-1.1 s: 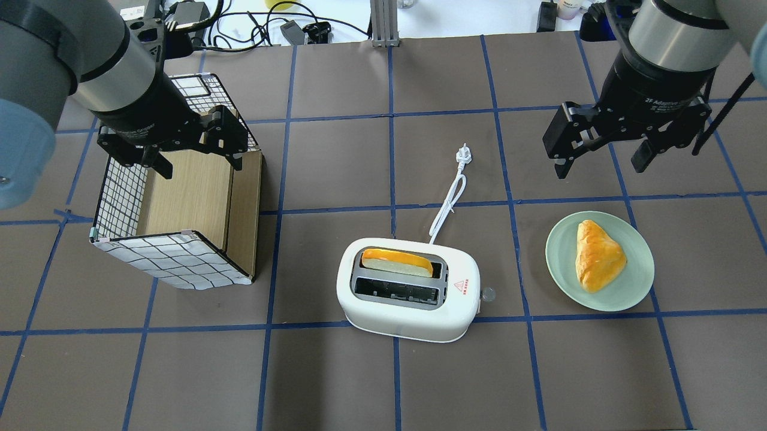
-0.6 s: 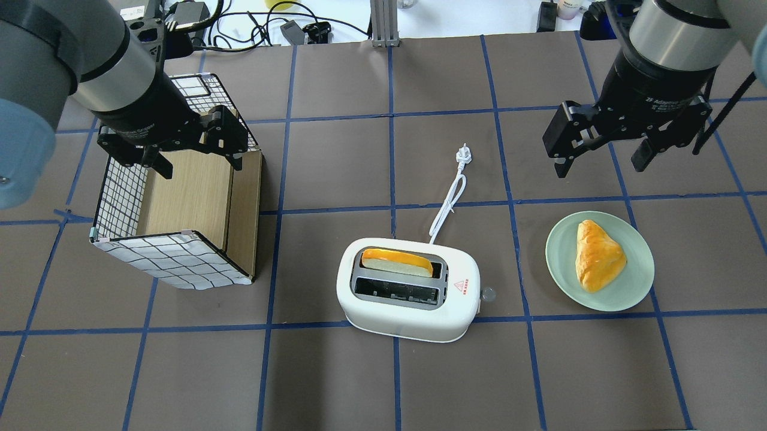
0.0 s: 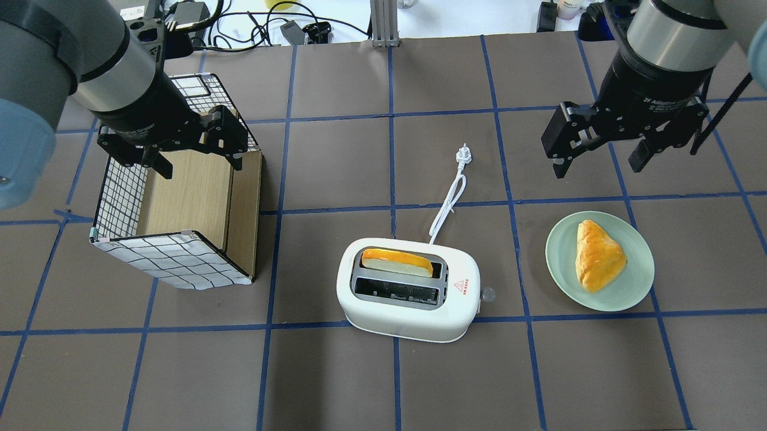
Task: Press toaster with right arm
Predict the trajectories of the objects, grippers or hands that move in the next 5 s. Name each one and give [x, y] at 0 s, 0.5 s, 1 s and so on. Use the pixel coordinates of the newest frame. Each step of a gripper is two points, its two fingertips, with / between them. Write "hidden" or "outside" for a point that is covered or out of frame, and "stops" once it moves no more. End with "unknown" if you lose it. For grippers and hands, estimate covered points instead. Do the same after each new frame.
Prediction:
robot's right gripper: [560, 172]/[631, 167] [558, 177]/[624, 173] [550, 207]/[559, 207] [529, 252]/[530, 252] [514, 278]/[515, 278] [502, 291]/[502, 291] [497, 294]/[497, 294] [497, 298]/[497, 298] stops

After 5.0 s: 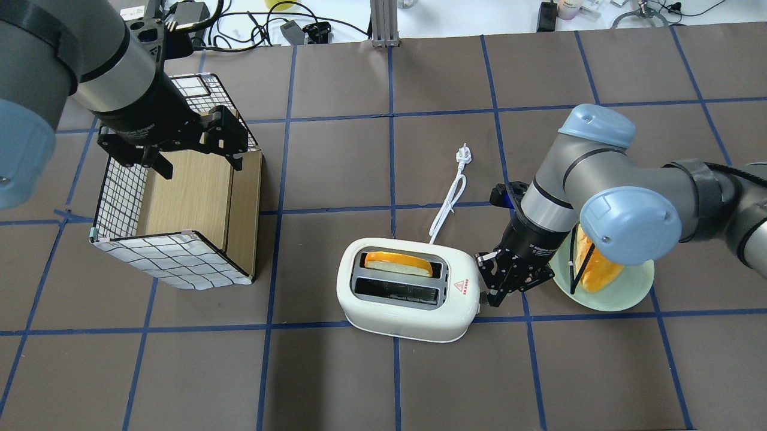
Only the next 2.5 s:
robot's right gripper: [493, 302]/[493, 302] [494, 296]/[495, 296] [492, 276]/[509, 277] [514, 233]/[570, 233] [549, 188]/[617, 185] [552, 170]/[623, 172]

